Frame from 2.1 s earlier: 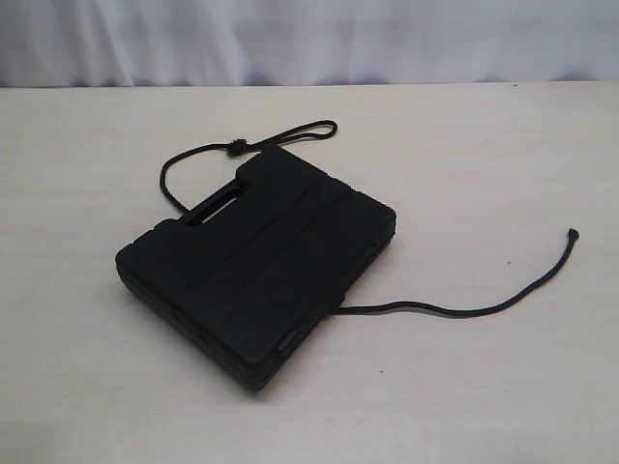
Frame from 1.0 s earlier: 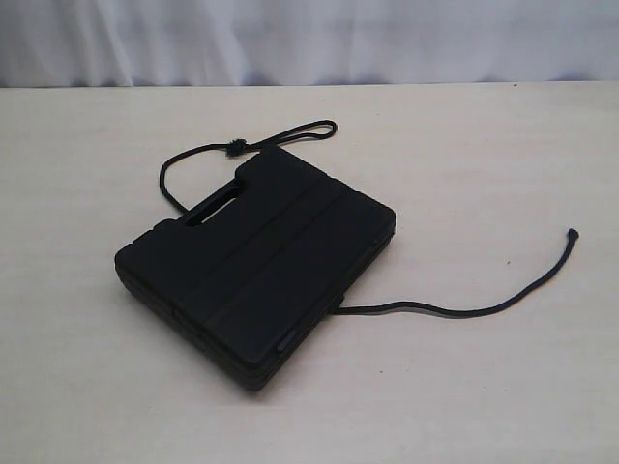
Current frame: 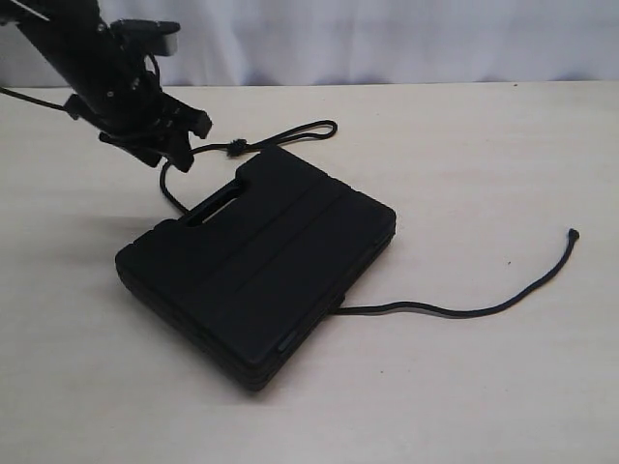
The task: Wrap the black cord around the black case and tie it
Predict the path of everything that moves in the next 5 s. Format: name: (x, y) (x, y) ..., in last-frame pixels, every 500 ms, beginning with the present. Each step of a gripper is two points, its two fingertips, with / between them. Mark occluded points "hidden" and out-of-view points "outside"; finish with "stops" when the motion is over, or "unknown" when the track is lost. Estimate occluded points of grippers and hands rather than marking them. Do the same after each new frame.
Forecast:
black plastic case: (256, 263) (257, 264) (255, 256) (262, 256) (277, 265) (285, 271) (294, 253) (309, 224) (310, 213) (327, 205) (335, 197)
black cord with loop: (340, 238) (340, 238) (343, 237) (347, 238) (351, 240) (354, 242) (353, 240) (352, 238) (356, 235) stops
robot's left gripper: (158, 164)/(189, 169) (192, 215)/(220, 220) (197, 220)/(209, 221) (232, 169)/(246, 162) (252, 152)/(252, 152) (205, 208)/(229, 209) (237, 250)/(249, 251) (274, 161)/(288, 151) (279, 151)/(293, 140) (302, 147)/(316, 134) (306, 145)/(320, 131)
robot's right gripper: outside outside outside outside (533, 180)/(537, 176) (442, 244)/(453, 228) (443, 244)/(454, 231) (545, 273)/(549, 268) outside (401, 230)/(407, 226) (270, 335)/(364, 251)

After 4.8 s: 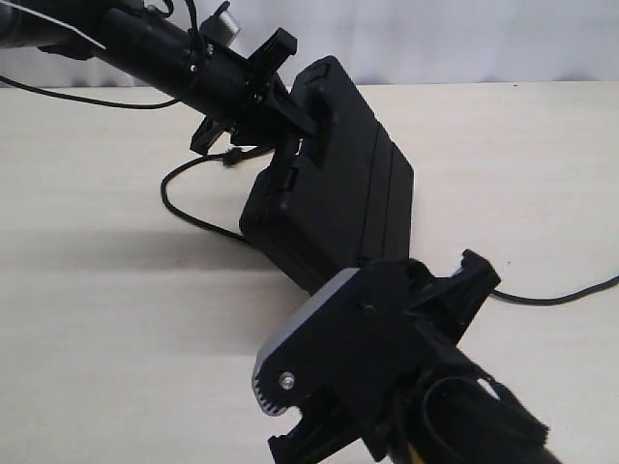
black plastic case: (334, 198) (338, 194) (339, 191) (357, 187) (360, 186) (377, 184) (371, 184) (344, 197) (328, 206) (330, 209) (331, 211)
black cord with loop: (358, 233) (358, 233) (358, 233) (358, 233) (358, 233) (308, 251) (321, 244) (342, 234) (354, 228) stops
robot's left gripper: (305, 146)/(320, 132) (306, 144)/(320, 130) (308, 144)/(323, 130) (259, 75)/(284, 51) (228, 145)/(246, 169) (178, 189)/(181, 196) (215, 183)/(217, 191) (294, 188)/(296, 196) (288, 183)/(291, 191) stops
robot's right gripper: (292, 323)/(358, 262) (257, 319)/(336, 244) (309, 240)/(385, 193) (342, 242)/(399, 217) (336, 279)/(394, 248) (352, 279)/(413, 264) (344, 280)/(405, 264) (333, 295)/(388, 264) (315, 342)/(391, 296) (475, 120)/(530, 132) (392, 120)/(417, 139)

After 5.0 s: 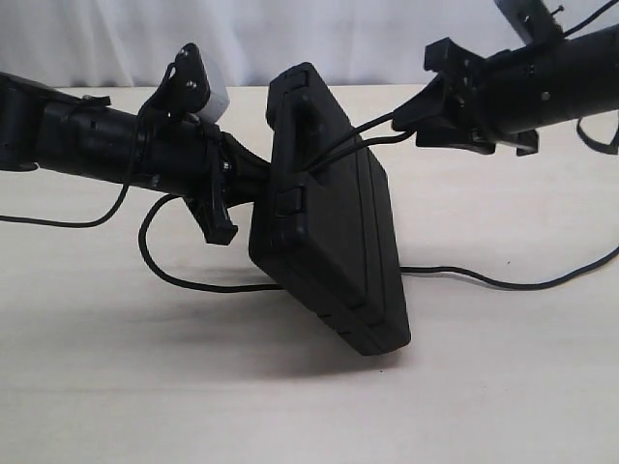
black plastic case: (331, 211) (295, 242) (273, 261) stops
black cord with loop: (354, 228) (369, 231) (377, 233) (377, 234) (377, 232) (377, 232) (377, 233) (373, 222) (362, 193) (324, 176) (318, 176)
robot's left gripper: (287, 182)/(290, 190) (252, 147)/(264, 189) (257, 163)/(266, 210) (274, 195)/(284, 234) (286, 209)/(291, 221) (293, 214)/(296, 220) (293, 217)/(295, 223) (296, 218)/(298, 223) (253, 167)/(254, 171) (251, 171)/(252, 175) (251, 176)/(251, 180)
robot's right gripper: (392, 120)/(417, 139) (371, 123)/(374, 126) (369, 125)/(371, 127) (366, 126)/(368, 129) (365, 125)/(369, 129) (565, 203)/(617, 218) (546, 281)/(585, 307) (549, 281)/(557, 287) (569, 224)/(573, 225) (468, 191)/(473, 189) (415, 184)/(419, 181)

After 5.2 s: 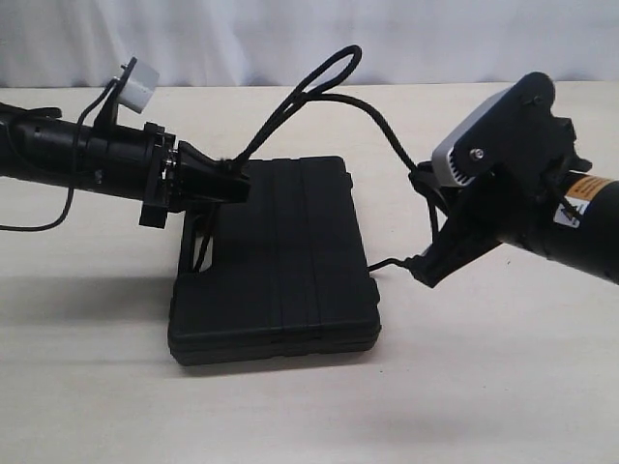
robot's left gripper: (250, 187)/(251, 191) (250, 189)/(251, 192) (251, 187)/(252, 190) (269, 198)/(270, 201) (263, 191)/(264, 194) (262, 198)/(263, 201) (262, 199)/(263, 201) (281, 224)/(282, 228) (281, 214)/(285, 237) (328, 34)/(355, 52) (343, 18)/(344, 18)
robot's right gripper: (415, 179)/(419, 175) (406, 177)/(410, 173) (411, 167)/(415, 164) (359, 179)/(362, 177) (411, 205)/(413, 203) (388, 170)/(391, 168) (403, 181)/(406, 178) (376, 141)/(378, 138) (368, 133)/(370, 131) stops

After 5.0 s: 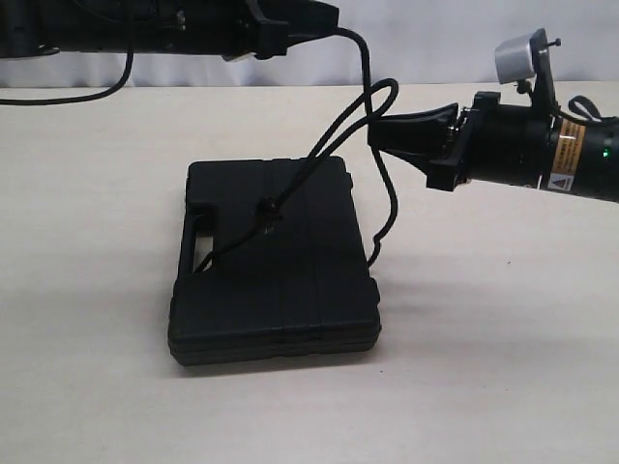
black cord with loop: (313, 165) (345, 212) (340, 223) (340, 223) (341, 223) (344, 224) (344, 235) (345, 237) (345, 239) (345, 241) (354, 234)
robot's left gripper: (343, 18)/(344, 18) (347, 16)/(348, 17) (347, 16)/(348, 16) (340, 16)/(341, 16) (340, 16)/(341, 16) (337, 16)/(341, 17) (334, 14)/(342, 18) (277, 56)/(285, 57) (149, 221)/(182, 226) (169, 235)/(212, 234) (211, 234)/(226, 231)
robot's right gripper: (368, 130)/(372, 128) (449, 84)/(473, 78) (372, 173)/(398, 147) (382, 222)/(407, 202) (378, 257)/(401, 240) (378, 232)/(381, 230) (377, 214)/(398, 208) (402, 213)/(405, 212) (406, 210)/(409, 210) (401, 209)/(404, 208) (408, 198)/(412, 197)

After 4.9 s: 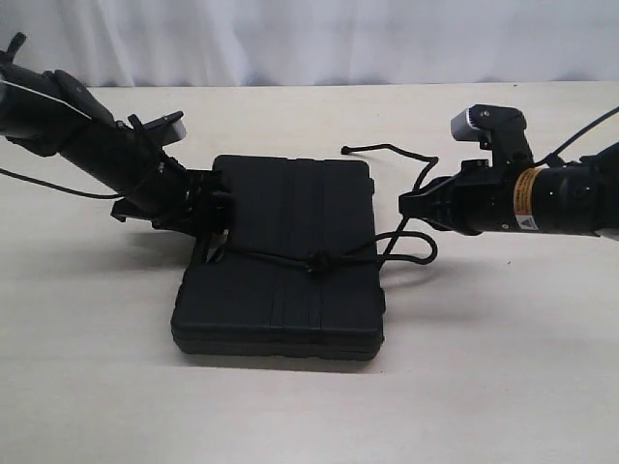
black plastic case: (284, 258) (240, 233) (260, 214) (257, 228) (254, 243) (246, 246) stops
black cord with loop: (355, 239) (349, 217) (372, 208) (372, 219) (372, 230) (377, 235) (384, 237) stops
robot's left gripper: (211, 235)/(226, 231) (173, 195)/(187, 190) (169, 196)/(183, 190) (151, 218)/(165, 211) (171, 220)/(184, 213) (165, 223)/(187, 210) (158, 233)/(180, 222) (152, 226)/(176, 215) (153, 227)/(176, 216) (154, 229)/(177, 217) (164, 236)/(189, 229)
robot's right gripper: (403, 203)/(407, 202) (469, 170)/(473, 170) (573, 185)/(577, 186) (574, 212)/(578, 214) (574, 219)/(579, 221) (546, 201)/(581, 220) (435, 216)/(464, 198) (330, 119)/(353, 116) (380, 31)/(395, 29) (382, 250)/(385, 234) (390, 266)/(392, 250)

